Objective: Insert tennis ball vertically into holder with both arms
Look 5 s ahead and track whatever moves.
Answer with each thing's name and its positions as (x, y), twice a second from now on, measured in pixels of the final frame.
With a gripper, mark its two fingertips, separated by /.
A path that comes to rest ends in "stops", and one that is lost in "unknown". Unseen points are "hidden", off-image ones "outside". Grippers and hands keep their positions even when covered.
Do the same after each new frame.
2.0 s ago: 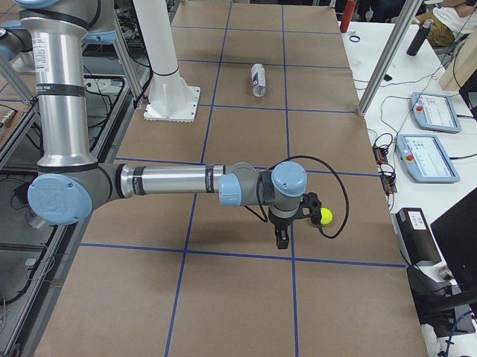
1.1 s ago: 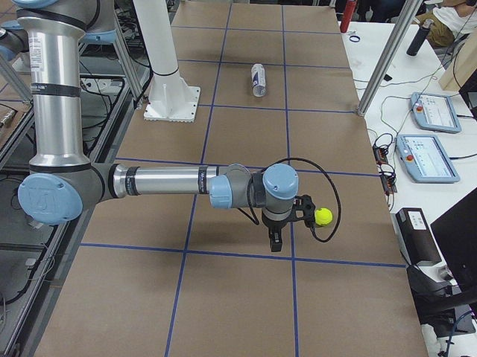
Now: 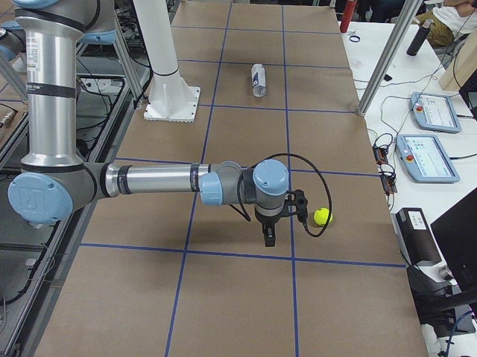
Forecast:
robot's left gripper: outside (283, 20)/(271, 23) (276, 43)/(261, 44) (275, 64)/(259, 65) (273, 74)/(256, 76) (267, 82)/(251, 83) (266, 84)/(250, 86) (266, 88)/(250, 90) (265, 90)/(249, 91) (263, 91)/(250, 92) (269, 84)/(255, 86)

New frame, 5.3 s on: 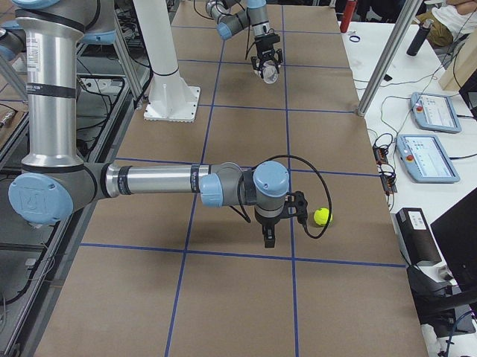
clear tennis ball can: (268, 68) (279, 70) (285, 72) (282, 79) (280, 83) (277, 83) (274, 84) stops
robot's left gripper: (277, 74)/(263, 78) (291, 58)/(278, 64) (301, 57)/(290, 62) (294, 65)/(284, 68) (290, 63)/(279, 66) (284, 65)/(274, 68) (282, 66)/(272, 69) (282, 65)/(269, 68) (281, 62)/(268, 64) (274, 51)/(260, 54) (264, 44)/(251, 47)
robot's right gripper: (265, 216)/(268, 242) (267, 214)/(269, 240) (268, 213)/(271, 239) (268, 214)/(271, 239) (268, 214)/(271, 240) (268, 215)/(271, 241) (268, 215)/(271, 241) (268, 215)/(271, 240) (267, 215)/(270, 241) (267, 214)/(270, 239) (272, 205)/(276, 230)

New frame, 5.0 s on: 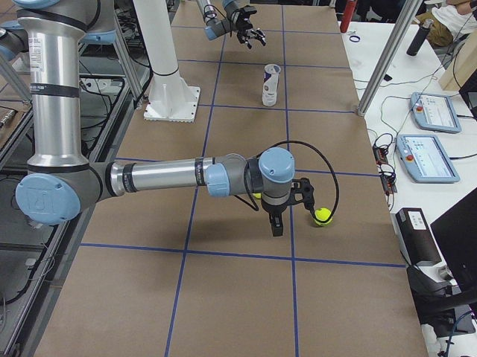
yellow tennis ball: (259, 190) (259, 190) (259, 190) (259, 190) (259, 190) (260, 186) (262, 181) (265, 174) (276, 151) (285, 124) hidden
robot's left gripper: (264, 44)/(251, 48) (261, 54)/(249, 57) (261, 55)/(249, 59) (261, 56)/(249, 59) (262, 56)/(250, 59) (262, 57)/(250, 61) (262, 57)/(250, 61) (263, 59)/(251, 63) (266, 68)/(254, 72) (269, 79)/(257, 82) (268, 83)/(257, 87)
robot's right gripper: (271, 205)/(276, 230) (270, 185)/(271, 207) (264, 170)/(265, 189) (262, 177)/(263, 196) (262, 183)/(264, 200) (261, 183)/(263, 201) (261, 182)/(263, 197) (266, 168)/(268, 182) (282, 142)/(284, 155) (292, 114)/(293, 127) (292, 99)/(292, 113)

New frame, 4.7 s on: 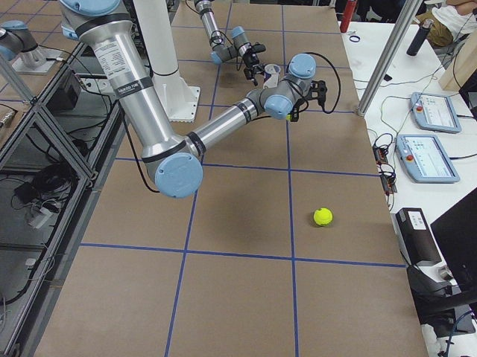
yellow tennis ball: (289, 112) hidden hidden hidden hidden hidden (284, 74) (283, 69) (282, 64) (278, 63) (275, 62)
robot's left gripper: (268, 81)/(257, 85) (269, 85)/(257, 89) (269, 86)/(257, 91) (272, 85)/(260, 90) (273, 85)/(261, 91) (274, 88)/(262, 93) (278, 86)/(266, 91) stops
robot's right gripper: (292, 106)/(293, 119) (292, 95)/(292, 109) (291, 90)/(291, 104) (290, 85)/(289, 99) (289, 77)/(288, 91) (289, 72)/(288, 86) (288, 68)/(287, 81) (286, 64)/(285, 77) (283, 56)/(282, 70) (279, 51)/(278, 64) (274, 53)/(273, 65)

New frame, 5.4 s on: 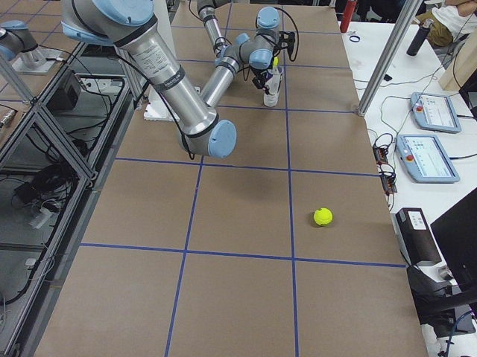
yellow tennis ball: (271, 61) (273, 61) (275, 60) (276, 62) (275, 68) (275, 70) (274, 72) (274, 74) (272, 83) (271, 93) (271, 97)
robot's right gripper: (272, 55)/(271, 67) (274, 54)/(273, 66) (277, 56)/(276, 68) (278, 54)/(277, 67) (279, 50)/(277, 68) (283, 46)/(282, 60) (284, 53)/(284, 54) (276, 62)/(276, 62) (275, 64)/(275, 64) (280, 58)/(280, 58) (296, 56)/(295, 65)

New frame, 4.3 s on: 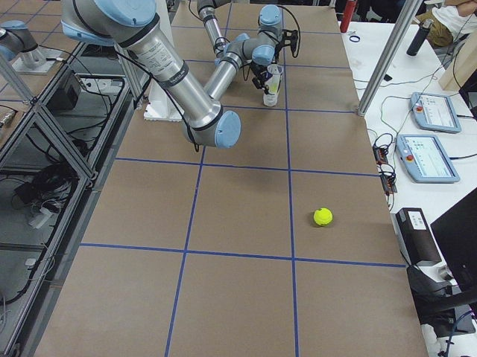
yellow tennis ball: (323, 216) (323, 216) (323, 216) (323, 216) (323, 216) (323, 216) (323, 216) (323, 215) (324, 214) (322, 190) (318, 130)
robot's right gripper: (277, 61)/(277, 61) (289, 55)/(288, 60) (310, 69)/(309, 81) (324, 118)/(329, 137) (320, 166)/(331, 185) (324, 192)/(337, 211) (321, 200)/(334, 217) (318, 204)/(330, 220) (318, 207)/(330, 222) (329, 198)/(338, 209) (340, 138)/(344, 151)

